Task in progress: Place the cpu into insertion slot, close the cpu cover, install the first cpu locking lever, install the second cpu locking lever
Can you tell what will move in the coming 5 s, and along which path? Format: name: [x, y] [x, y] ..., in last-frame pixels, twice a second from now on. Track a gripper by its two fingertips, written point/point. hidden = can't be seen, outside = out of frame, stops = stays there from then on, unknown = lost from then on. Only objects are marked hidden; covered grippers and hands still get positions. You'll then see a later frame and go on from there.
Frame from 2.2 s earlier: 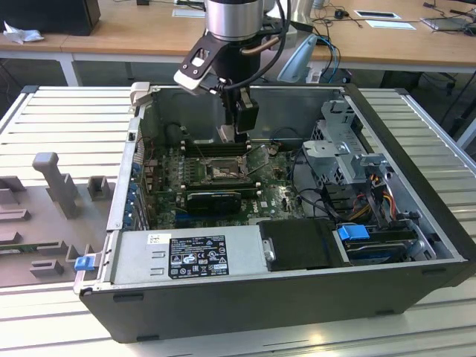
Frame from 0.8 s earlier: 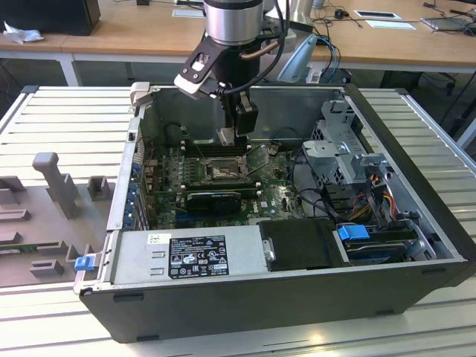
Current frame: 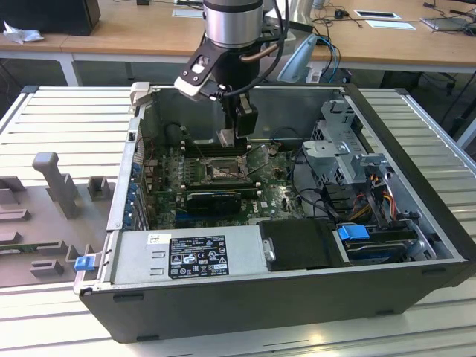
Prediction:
silver CPU chip: [231, 138] [231, 143] [231, 144] [230, 145] [230, 146] [230, 147] [230, 148] [229, 152] [229, 156] [228, 158] [227, 159]
gripper: [239, 146]/[232, 131] [238, 151]/[232, 136] [238, 153]/[232, 137] [238, 153]/[232, 138] [238, 155]/[232, 139] [238, 155]/[232, 140] [237, 157]/[232, 141] [236, 161]/[232, 146] [236, 165]/[232, 150] [234, 168]/[231, 153] [230, 167]/[227, 152]

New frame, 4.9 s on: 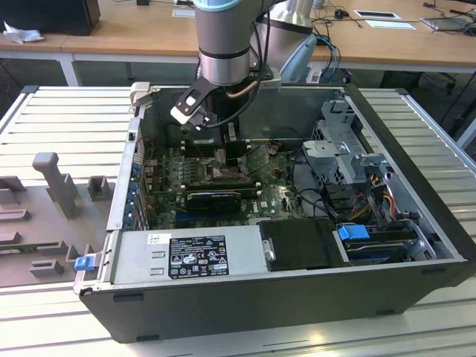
gripper: [232, 166]/[229, 151] [228, 170]/[226, 155] [228, 174]/[226, 159] [228, 176]/[226, 162] [228, 177]/[226, 162] [227, 178]/[226, 163] [228, 179]/[226, 162] [228, 177]/[226, 160] [227, 171]/[227, 165] [227, 167]/[227, 167] [227, 167]/[227, 167]

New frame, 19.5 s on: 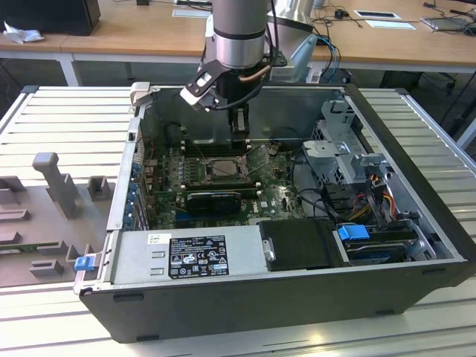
metal CPU socket cover: [255, 158] [255, 158] [255, 158] [255, 158] [255, 158] [255, 158] [255, 158] [255, 158] [254, 157] [237, 163] [225, 168]
gripper: [237, 149]/[237, 149] [242, 148]/[242, 148] [249, 148]/[249, 148] [258, 148]/[257, 148] [265, 150]/[265, 150] [270, 150]/[270, 150] [276, 150]/[276, 150] [277, 153]/[277, 153] [274, 154]/[274, 154] stops

